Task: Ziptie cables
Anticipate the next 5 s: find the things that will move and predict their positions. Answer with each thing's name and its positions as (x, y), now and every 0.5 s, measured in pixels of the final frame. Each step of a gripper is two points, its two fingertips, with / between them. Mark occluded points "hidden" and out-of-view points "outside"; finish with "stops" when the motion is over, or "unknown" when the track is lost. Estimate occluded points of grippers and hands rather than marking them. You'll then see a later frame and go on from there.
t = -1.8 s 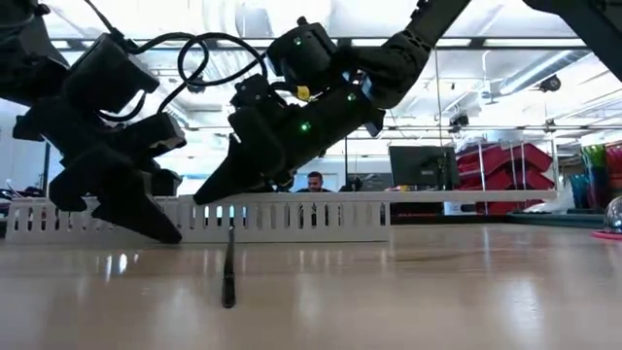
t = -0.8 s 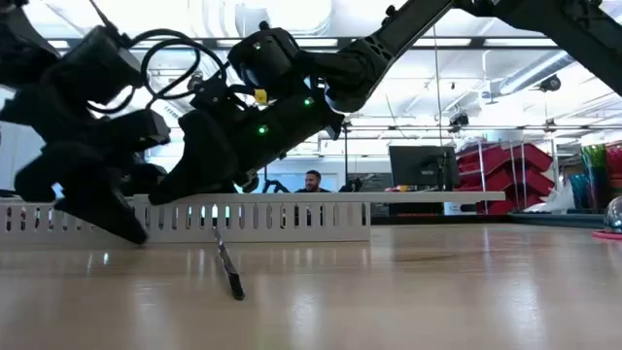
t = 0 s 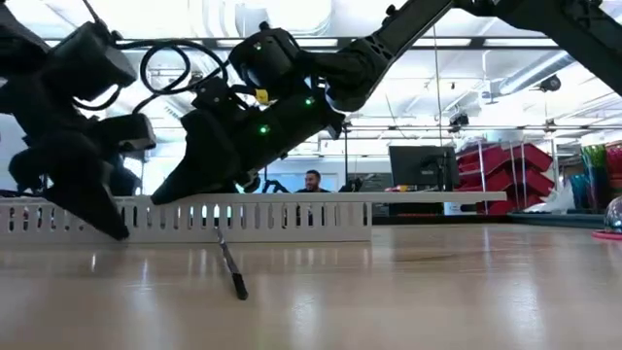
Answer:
gray slotted cable duct: (176, 220) (198, 220) (220, 220) stops
long gray duct cover: (322, 197) (341, 197) (343, 196) (339, 197) (336, 197) (332, 197) (329, 197) (331, 197) (334, 197) stops
black zip tie: (230, 262) (307, 259) (336, 262) (342, 260) (347, 257) (352, 254) (354, 253) (353, 253) (352, 255) (351, 256) (357, 256)
bundle of colored cables: (149, 218) (170, 218) (191, 218) stops
left gripper: (125, 238)/(132, 225) (156, 238)/(158, 227) (173, 241)/(175, 228) (176, 241)/(177, 228) (178, 241)/(179, 228) (180, 241)/(180, 228) (181, 240)/(181, 228) (179, 232)/(181, 222) (175, 212)/(182, 205) (142, 185)/(156, 188) (120, 216)/(131, 209)
right gripper: (154, 202)/(164, 197) (181, 202)/(190, 197) (166, 206)/(177, 199) (164, 205)/(175, 199) (162, 204)/(174, 199) (161, 203)/(172, 198) (159, 203)/(171, 198) (162, 189)/(174, 188) (170, 154)/(180, 162) (206, 108)/(207, 124) (239, 81)/(235, 107)

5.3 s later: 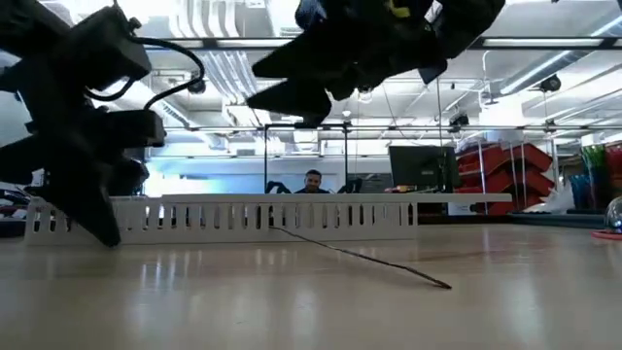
gray slotted cable duct: (222, 220) (304, 220) (343, 220) stops
long gray duct cover: (336, 197) (424, 196) (464, 196) stops
black zip tie: (362, 256) (476, 254) (517, 249) (521, 248) (519, 249) (519, 251) (521, 252) (520, 248) stops
bundle of colored cables: (192, 218) (275, 218) (314, 218) stops
left gripper: (115, 245)/(122, 227) (198, 243)/(192, 230) (238, 243)/(227, 230) (243, 243)/(231, 230) stops
right gripper: (253, 70)/(247, 102) (298, 113)/(296, 117) (308, 171)/(306, 168) (307, 192)/(300, 193) (308, 195)/(300, 193) (308, 195)/(298, 193) (310, 200)/(302, 194) (315, 215)/(312, 198) (309, 211)/(308, 198) (304, 206)/(302, 198) (303, 205)/(301, 199)

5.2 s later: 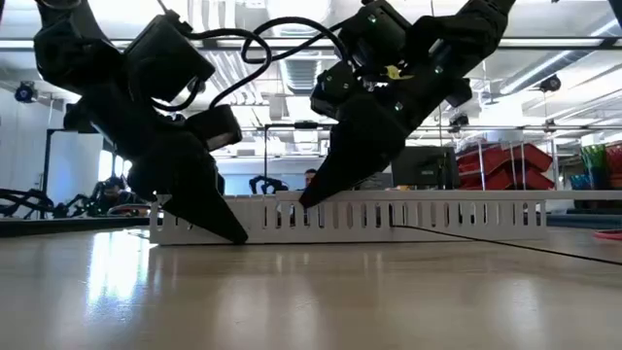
gray slotted cable duct: (348, 220) (347, 218) (347, 217) (349, 218) (357, 218) (369, 218) (377, 218) (381, 219) (386, 218) (394, 217) (402, 217)
long gray duct cover: (466, 195) (457, 193) (453, 192) (456, 194) (448, 194) (433, 194) (425, 194) (426, 194) (422, 193) (412, 193) (401, 193)
black zip tie: (523, 247) (523, 244) (523, 243) (525, 246) (532, 247) (541, 247) (547, 246) (551, 245) (558, 242) (566, 239) (575, 238)
bundle of colored cables: (319, 218) (318, 216) (318, 216) (320, 216) (328, 217) (339, 216) (348, 216) (352, 217) (357, 216) (365, 215) (373, 215)
left gripper: (244, 242)/(231, 229) (243, 243)/(231, 230) (244, 243)/(232, 230) (247, 243)/(234, 230) (253, 242)/(241, 229) (263, 240)/(251, 228) (248, 231)/(243, 217) (210, 219)/(215, 203) (214, 232)/(214, 219) (221, 241)/(217, 229) (231, 240)/(225, 229)
right gripper: (303, 205)/(300, 199) (292, 206)/(289, 199) (288, 206)/(285, 199) (291, 207)/(287, 200) (280, 206)/(278, 199) (261, 204)/(262, 198) (252, 204)/(253, 198) (255, 206)/(253, 199) (252, 206)/(250, 199) (235, 206)/(236, 199) (218, 206)/(221, 199)

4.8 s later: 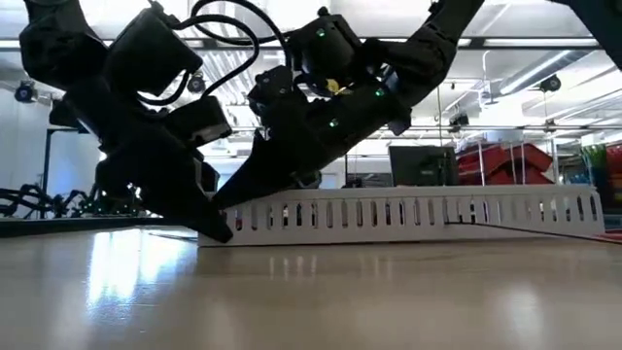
black zip tie: (573, 236) (577, 240) (577, 238) (573, 235) (567, 237) stops
left gripper: (228, 241)/(224, 229) (235, 238)/(228, 227) (234, 237)/(227, 227) (228, 238)/(223, 227) (210, 233)/(210, 221) (197, 233)/(202, 222) (192, 243)/(201, 234) (213, 243)/(211, 234) (222, 242)/(216, 233) stops
right gripper: (214, 206)/(218, 199) (224, 205)/(225, 198) (239, 206)/(238, 198) (233, 206)/(233, 198) (228, 204)/(229, 197) (228, 204)/(229, 197) (234, 208)/(234, 201) (236, 209)/(236, 201) (235, 209)/(235, 201) (233, 208)/(233, 201) (230, 207)/(230, 200)

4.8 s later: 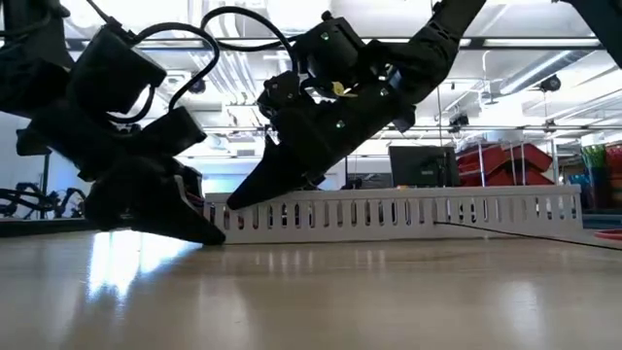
gray slotted cable duct: (393, 216) (399, 218) (403, 219) (405, 219) (413, 219) (418, 219) (419, 219) stops
long gray duct cover: (394, 193) (394, 196) (396, 196) (400, 196) (409, 196) (414, 196) stops
black zip tie: (562, 240) (567, 242) (572, 242) (575, 242) (582, 240) (586, 239) stops
bundle of colored cables: (363, 215) (370, 216) (374, 217) (376, 217) (384, 217) (389, 217) (390, 217) stops
left gripper: (223, 242)/(217, 233) (227, 241)/(220, 233) (229, 241)/(222, 232) (229, 241)/(223, 232) (228, 242)/(224, 232) (227, 242)/(226, 232) (239, 242)/(233, 232) (253, 239)/(242, 229) stops
right gripper: (230, 207)/(230, 200) (230, 206)/(230, 200) (233, 207)/(233, 200) (238, 209)/(238, 201) (246, 210)/(248, 201) (251, 212)/(255, 202) (252, 213)/(255, 203) (256, 219)/(261, 206) (268, 229)/(271, 216) (261, 217)/(263, 206) (263, 214)/(265, 204)

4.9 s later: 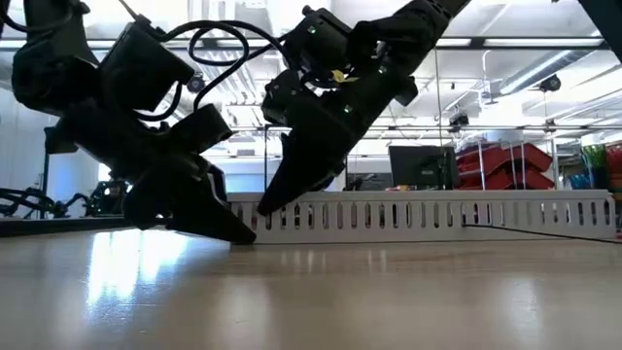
gray slotted cable duct: (423, 219) (428, 219) (363, 219) (299, 220) (259, 220) (257, 220) (256, 220) (253, 220) (241, 220) (225, 220) (215, 220)
long gray duct cover: (418, 195) (422, 195) (358, 197) (295, 198) (256, 198) (254, 198) (253, 198) (250, 198) (238, 198) (223, 198) (213, 198)
black zip tie: (590, 240) (594, 239) (534, 241) (473, 244) (437, 244) (436, 243) (435, 242) (431, 240) (416, 240) (386, 242) (368, 244)
bundle of colored cables: (394, 217) (398, 217) (334, 217) (270, 217) (230, 217) (228, 217) (226, 217) (224, 217) (212, 217) (196, 217) (186, 217)
left gripper: (253, 241)/(241, 230) (253, 241)/(241, 230) (178, 231)/(174, 221) (103, 222)/(108, 212) (118, 191)/(123, 189) (268, 130)/(262, 144) (377, 165)/(353, 173) (385, 215)/(359, 209) (384, 220)/(361, 213) (387, 219)/(365, 213) (388, 219)/(367, 213)
right gripper: (261, 214)/(263, 204) (267, 215)/(272, 202) (341, 192)/(342, 181) (415, 169)/(413, 160) (458, 160)/(454, 156) (457, 172)/(453, 175) (452, 189)/(445, 191) (433, 204)/(426, 203) (416, 202)/(410, 200) (405, 205)/(399, 202) (399, 207)/(394, 203)

